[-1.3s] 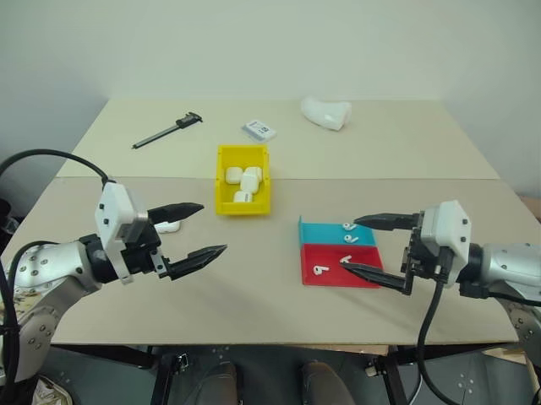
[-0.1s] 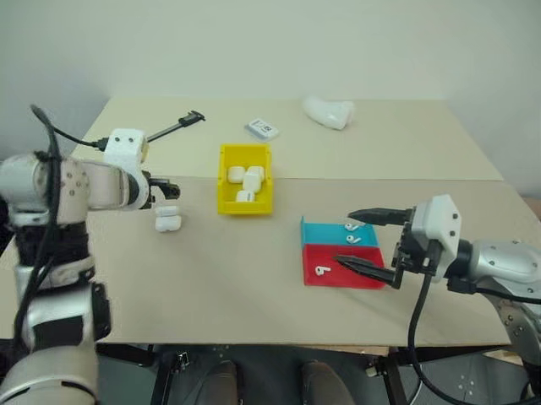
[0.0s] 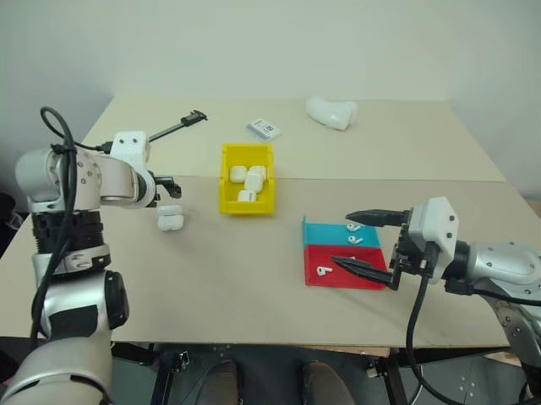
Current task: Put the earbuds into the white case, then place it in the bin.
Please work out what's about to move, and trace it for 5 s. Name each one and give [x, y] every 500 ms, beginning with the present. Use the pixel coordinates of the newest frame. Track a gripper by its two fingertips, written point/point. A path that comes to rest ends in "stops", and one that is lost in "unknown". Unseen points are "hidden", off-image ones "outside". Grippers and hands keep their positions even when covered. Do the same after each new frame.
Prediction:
white earbud charging case: [168, 219] hidden hidden hidden hidden hidden hidden [182, 209] [202, 247] [213, 266] [215, 265]
left gripper: [172, 187]/[180, 195] [166, 200]/[183, 205] [161, 213]/[187, 215] [158, 223]/[190, 223] [159, 221]/[191, 221] [160, 220]/[190, 219] [160, 221]/[185, 220] [172, 208]/[194, 223] [198, 238]/[206, 262] [209, 256]/[211, 282] [211, 256]/[211, 283]
right gripper: [345, 217]/[330, 257] [345, 219]/[329, 260] [344, 221]/[328, 262] [344, 223]/[328, 264] [343, 223]/[326, 265] [341, 224]/[325, 267] [341, 226]/[325, 269] [344, 228]/[328, 272] [342, 233]/[325, 276] [341, 236]/[324, 279] [341, 238]/[324, 280]

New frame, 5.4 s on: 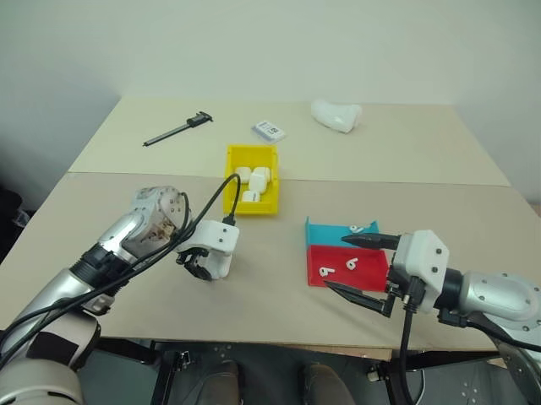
white earbud charging case: [217, 263] [251, 214] [283, 177] [305, 186] [303, 191] [309, 189] [316, 188] [320, 188] [319, 191] [317, 189] [311, 181]
white earbud: [322, 270] [322, 270] [322, 270] [322, 270] [322, 270] [340, 223] [362, 164] [335, 160] [324, 171] [319, 175] [314, 170]
left gripper: [212, 255]/[211, 279] [246, 207]/[258, 233] [278, 171]/[299, 200] [299, 179]/[321, 215] [297, 183]/[319, 218] [303, 181]/[325, 219] [310, 179]/[332, 219] [314, 179]/[336, 217] [313, 182]/[335, 219] [311, 180]/[333, 218] [305, 173]/[328, 210]
right gripper: [341, 239]/[324, 281] [349, 228]/[336, 272] [350, 226]/[342, 266] [327, 259]/[323, 273] [322, 266]/[319, 275] [341, 218]/[335, 226] [366, 157]/[355, 165] [339, 150]/[326, 161] [333, 154]/[319, 173] [351, 143]/[332, 170] [364, 154]/[349, 181]

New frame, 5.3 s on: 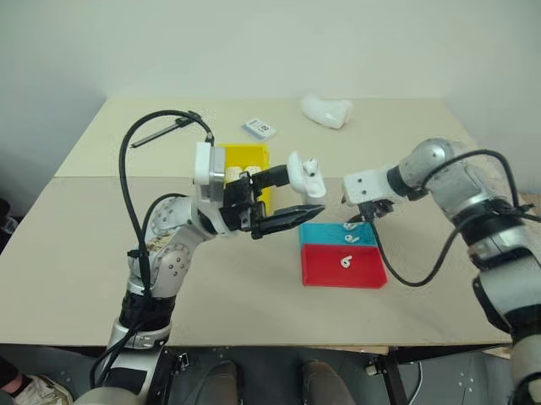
white earbud charging case: [308, 179] [301, 181] [300, 181] [299, 183] [301, 187] [299, 186] [298, 186] [298, 187] [298, 187] [307, 189] [312, 192]
white earbud: [309, 168] [304, 169] [302, 169] [302, 171] [304, 175] [302, 175] [301, 175] [299, 175] [300, 175] [310, 177] [315, 180]
white earbud: [350, 227] [349, 227] [347, 226] [347, 226] [335, 227] [327, 231] [325, 231] [326, 231] [325, 224] [351, 165] [338, 176]
left gripper: [301, 171]/[325, 208] [295, 174]/[321, 208] [293, 174]/[319, 209] [292, 175]/[319, 211] [293, 180]/[320, 217] [292, 179]/[318, 215] [291, 180]/[317, 215] [290, 180]/[316, 216] [291, 180]/[317, 217] [300, 180]/[325, 218] [305, 183]/[330, 221]
right gripper: [342, 201]/[347, 222] [347, 220]/[350, 237] [345, 220]/[350, 235] [343, 222]/[353, 235] [332, 225]/[343, 236] [327, 225]/[332, 240] [325, 225]/[329, 240] [324, 228]/[325, 237] [324, 219]/[324, 227] [355, 156]/[345, 170] [341, 165]/[331, 182]

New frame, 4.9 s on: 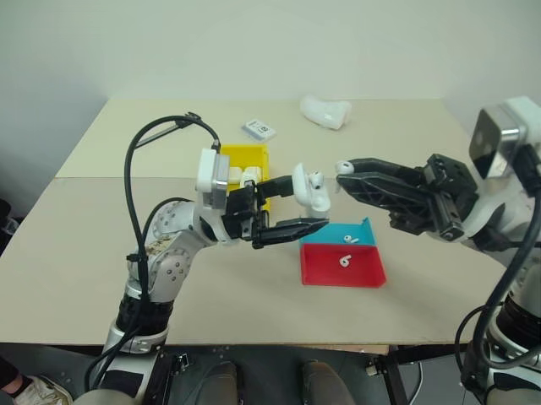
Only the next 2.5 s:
white earbud charging case: [312, 192] [312, 192] [311, 192] [330, 208] [320, 183] [298, 155]
white earbud: [315, 180] [315, 180] [314, 181] [332, 197] hidden hidden
white earbud: [342, 172] [320, 190] [319, 197] [337, 212] hidden hidden
left gripper: [305, 183]/[330, 221] [305, 183]/[330, 220] [305, 184]/[328, 220] [325, 197]/[343, 233] [311, 172]/[334, 205] [288, 148]/[314, 171]
right gripper: [346, 161]/[336, 178] [323, 179]/[314, 196] [328, 191]/[327, 225] [307, 154]/[305, 158] [327, 155]/[325, 159] [342, 154]/[341, 159]

